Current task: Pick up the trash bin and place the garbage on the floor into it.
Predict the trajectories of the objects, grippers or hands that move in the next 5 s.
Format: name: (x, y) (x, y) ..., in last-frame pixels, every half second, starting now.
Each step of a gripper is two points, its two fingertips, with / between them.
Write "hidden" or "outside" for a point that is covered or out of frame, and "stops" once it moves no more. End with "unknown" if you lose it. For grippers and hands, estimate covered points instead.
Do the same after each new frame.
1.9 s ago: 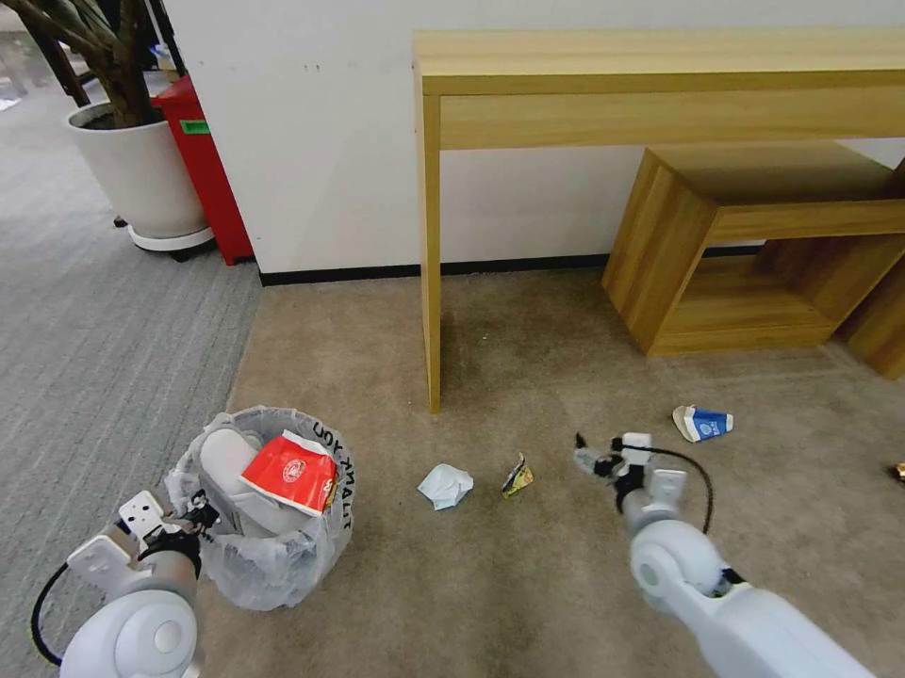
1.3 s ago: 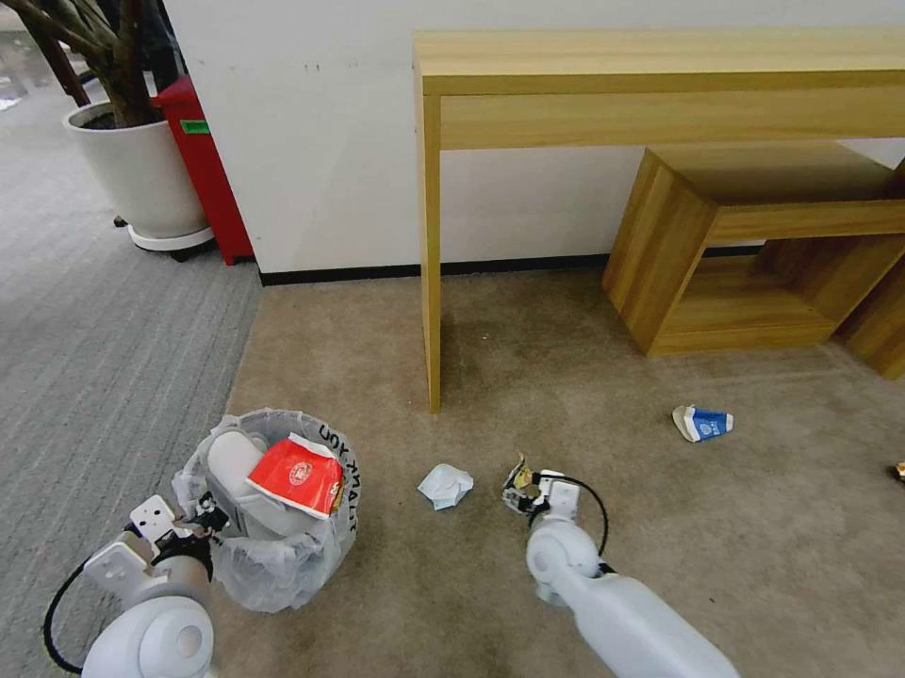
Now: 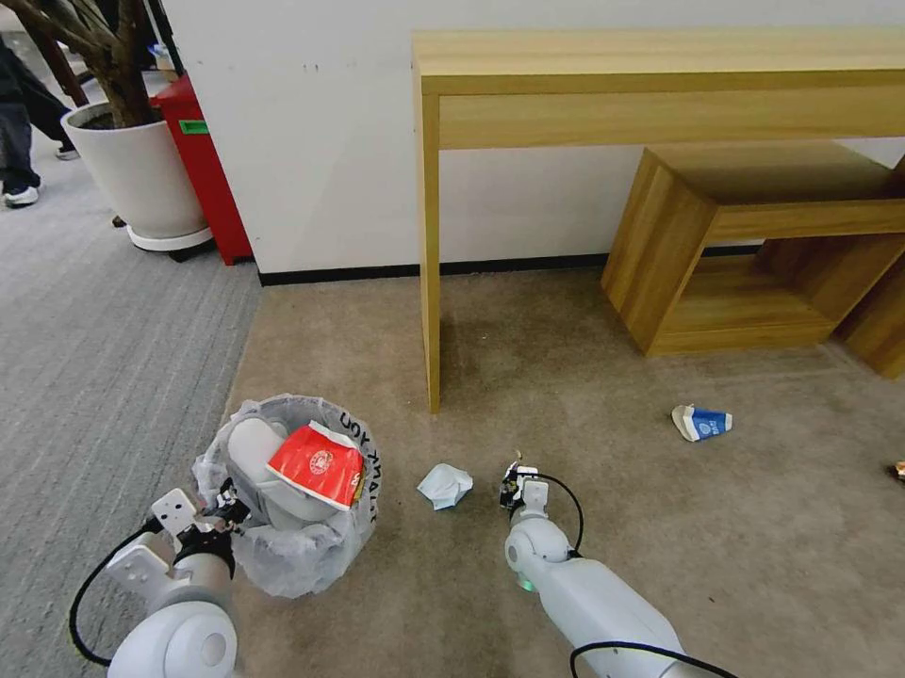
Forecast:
trash bin with plastic liner: (290, 496) (289, 496) (288, 497) (302, 494) (303, 488) (306, 485) (312, 488) (313, 491) stops
yellow snack wrapper: (515, 476) (518, 456) (520, 435) (423, 366) (329, 425) (309, 469) (297, 475) (291, 486) (289, 496) stops
robot's left gripper: (231, 484)/(231, 483) (235, 482)/(236, 482) (231, 485)/(232, 485) (245, 481)/(246, 481) (246, 475)/(246, 475) (251, 471)/(251, 471) (255, 472)/(256, 472) (257, 476)/(258, 476) stops
robot's right gripper: (527, 482)/(508, 479) (521, 486)/(521, 486) (516, 449)/(516, 449) (421, 340)/(420, 341) (334, 451)/(334, 452) (326, 491)/(326, 491) (307, 492)/(307, 492) (319, 474)/(298, 497) (359, 424)/(312, 463) (444, 343)/(395, 363) (530, 357)/(482, 357)

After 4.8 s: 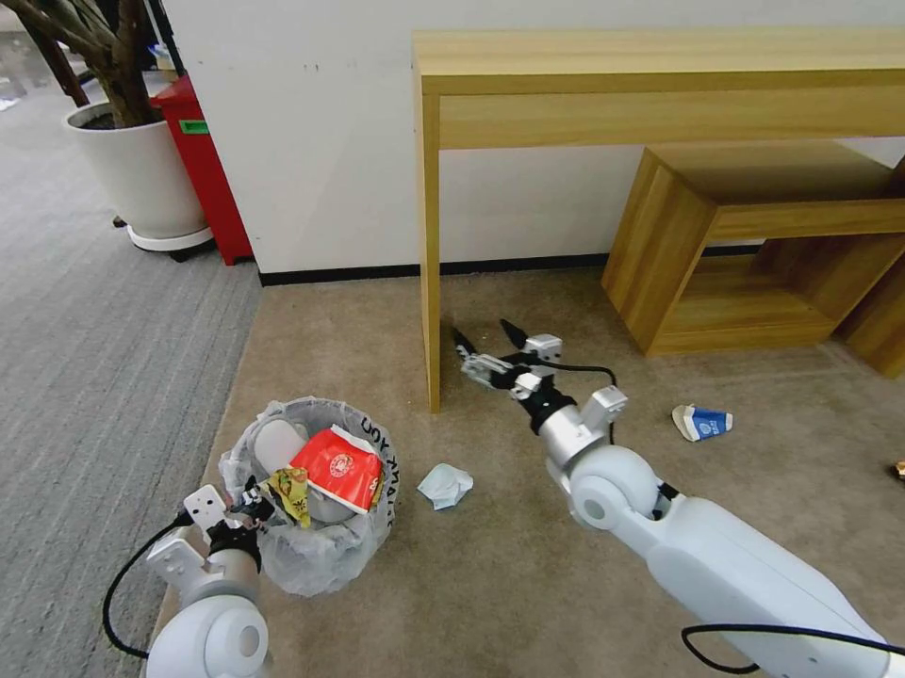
light blue face mask: (445, 486) (445, 486) (445, 486) (445, 486) (444, 486) (444, 485) (438, 490) (444, 450) (408, 438) (339, 468) (320, 468)
robot's right gripper: (502, 323)/(452, 332) (541, 420)/(493, 417) (522, 471)/(475, 469) (489, 490)/(444, 486) (486, 492)/(442, 491) (468, 491)/(439, 492) (455, 490)/(449, 490) (450, 441)/(449, 441) (426, 366)/(426, 366) (355, 445)/(355, 445) (326, 467)/(326, 467)

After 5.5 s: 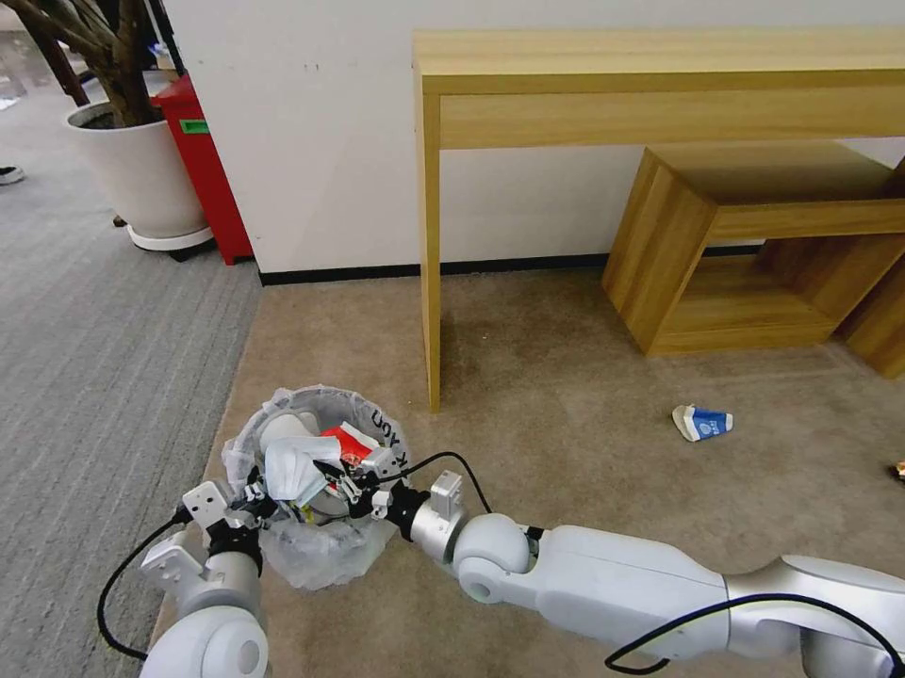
trash bin with plastic liner: (314, 486) (311, 490) (311, 493) (312, 495) (315, 498) (318, 502) (318, 503) (318, 504) (316, 503) (312, 502) (305, 505)
yellow snack wrapper: (294, 493) (293, 500) (294, 505) (293, 507) (294, 511) (297, 514) (298, 515) (298, 515) (296, 514) (292, 513) (285, 517)
light blue face mask: (300, 468) (325, 461) (335, 461) (334, 465) (335, 470) (338, 474) (338, 475) (338, 476) (336, 474) (331, 474) (324, 476)
crushed blue paper cup: (701, 422) (701, 422) (701, 422) (701, 422) (701, 422) (675, 414) (609, 393) (543, 373) (462, 365) (410, 363) (410, 363)
robot's left gripper: (255, 471)/(256, 471) (253, 476)/(254, 475) (257, 477)/(257, 477) (254, 479)/(254, 479) (257, 482)/(258, 482) (259, 485)/(260, 485) (259, 485)/(260, 484) (259, 485)/(260, 485) (259, 486)/(260, 486) (251, 487)/(252, 487) (246, 488)/(247, 487)
robot's right gripper: (322, 461)/(318, 464) (355, 439)/(324, 463) (356, 431)/(308, 468) (382, 348)/(331, 371) (521, 298)/(472, 303) (543, 342)/(494, 344) (551, 350)/(502, 351) (551, 353)/(502, 355) (552, 358)/(503, 360) (569, 363)/(518, 365) (611, 357)/(556, 361)

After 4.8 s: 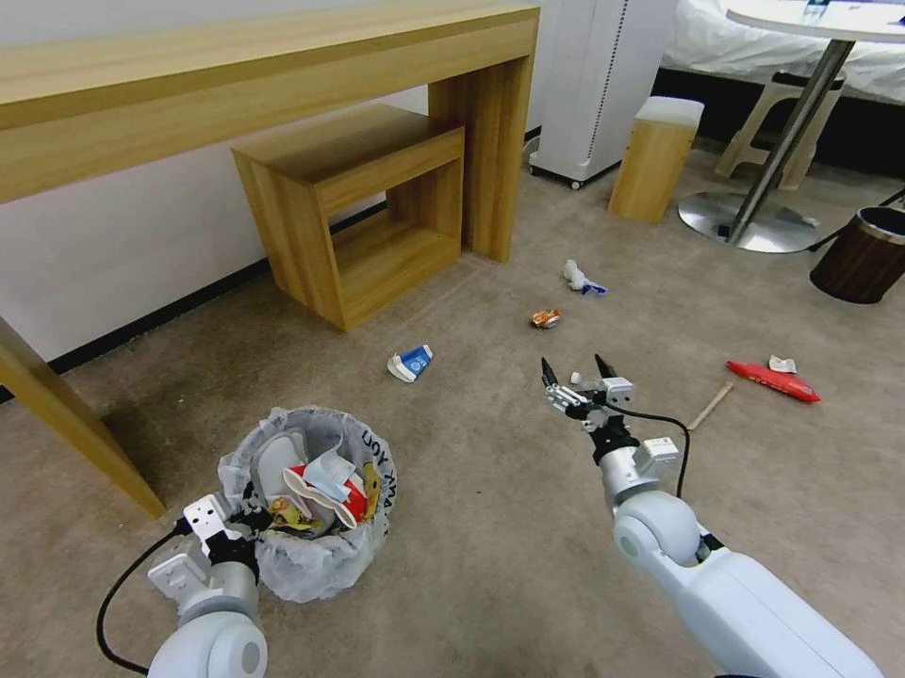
trash bin with plastic liner: (310, 503) (300, 506) (294, 508) (301, 509) (308, 509) (315, 510) (316, 520) (317, 528) (318, 527) (312, 525) (277, 531)
yellow snack wrapper: (290, 514) (280, 519) (274, 521) (281, 523) (288, 524) (294, 525) (291, 533) (289, 539) (289, 539) (284, 538) (249, 543)
light blue face mask: (328, 475) (320, 477) (314, 479) (321, 479) (329, 480) (337, 480) (338, 491) (340, 500) (340, 499) (335, 499) (300, 502)
crushed blue paper cup: (410, 363) (410, 363) (410, 363) (408, 381) (406, 400) (404, 418) (404, 449) (404, 475) (403, 482) stops
robot's left gripper: (251, 487)/(252, 487) (239, 493)/(240, 492) (235, 492)/(235, 492) (233, 491)/(234, 491) (233, 490)/(234, 490) (254, 490)/(254, 490) (264, 500)/(264, 500) (251, 498)/(251, 498) (253, 498)/(254, 498) (254, 497)/(255, 497) (217, 505)/(218, 505)
robot's right gripper: (598, 357)/(545, 361) (631, 360)/(575, 362) (655, 372)/(598, 372) (655, 373)/(598, 373) (656, 374)/(598, 375) (654, 375)/(596, 376) (650, 379)/(593, 381) (651, 378)/(592, 380) (648, 372)/(589, 375) (657, 383)/(600, 378) (656, 380)/(599, 377)

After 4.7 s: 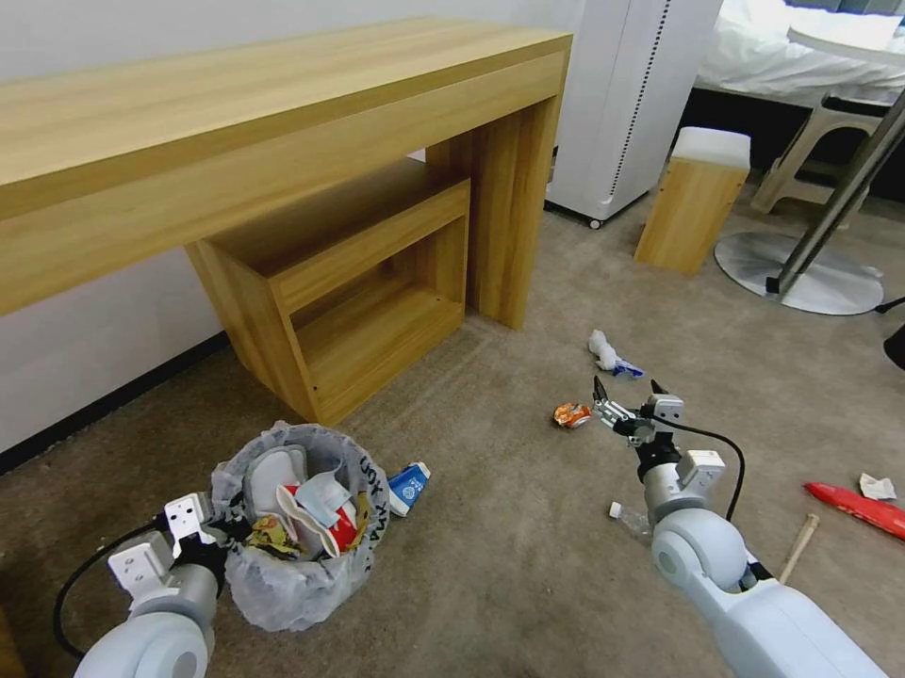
trash bin with plastic liner: (300, 524) (262, 535) (247, 542) (250, 545) (260, 545) (260, 545) (262, 545) (264, 544) (266, 541) (271, 541) (273, 537)
yellow snack wrapper: (271, 537) (234, 547) (219, 552) (223, 555) (233, 558) (234, 558) (236, 557) (239, 555) (240, 552) (247, 551) (250, 547)
light blue face mask: (322, 499) (285, 504) (270, 507) (273, 511) (281, 511) (282, 511) (283, 510) (286, 508) (287, 507) (293, 507) (295, 504)
robot's left gripper: (243, 497)/(243, 497) (191, 511)/(192, 511) (183, 516)/(184, 516) (187, 520)/(187, 519) (196, 523)/(197, 522) (197, 522)/(198, 522) (198, 523)/(199, 522) (201, 522)/(201, 521) (203, 520)/(203, 520) (209, 520)/(210, 519) (211, 515)/(212, 515)
robot's right gripper: (653, 383)/(596, 379) (655, 382)/(597, 379) (649, 384)/(593, 381) (598, 407)/(549, 395) (489, 433)/(453, 405) (453, 449)/(421, 419) (458, 473)/(428, 449) (462, 472)/(428, 449) (426, 487)/(387, 471) (423, 475)/(385, 459) (422, 485)/(391, 473)

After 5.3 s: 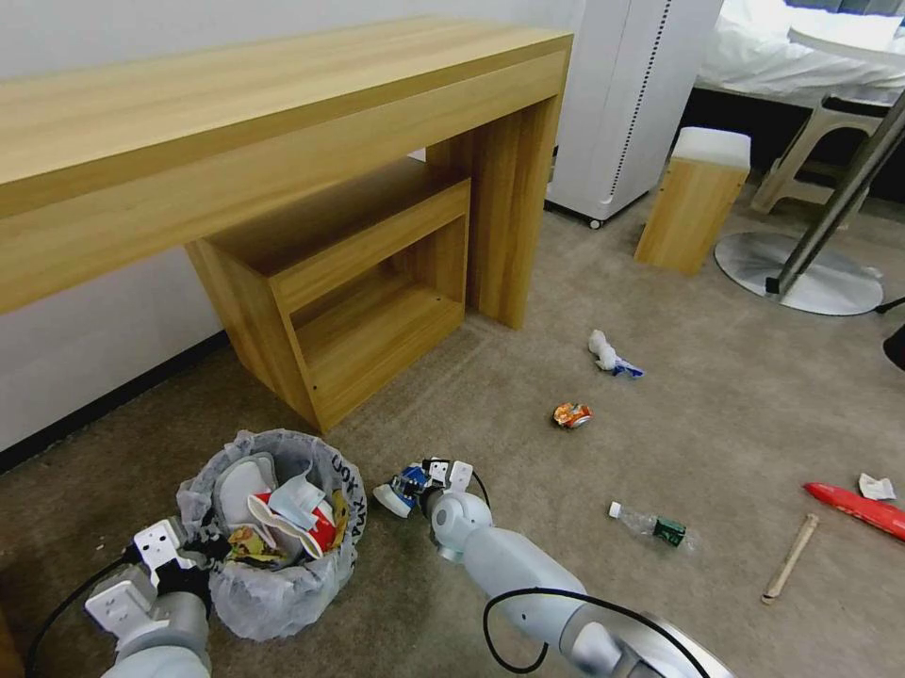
crushed blue paper cup: (403, 489) (404, 491) (404, 493) (395, 471) (380, 431) (372, 406) (340, 422) (303, 475) (296, 483) stops
robot's right gripper: (426, 488)/(395, 478) (423, 492)/(399, 487) (408, 495)/(407, 495) (370, 480)/(369, 480) (379, 438)/(378, 438) (392, 386)/(392, 386) (346, 446)/(346, 447) (309, 497)/(309, 498) (295, 493)/(295, 493) (296, 495)/(286, 502) (318, 455)/(278, 480)

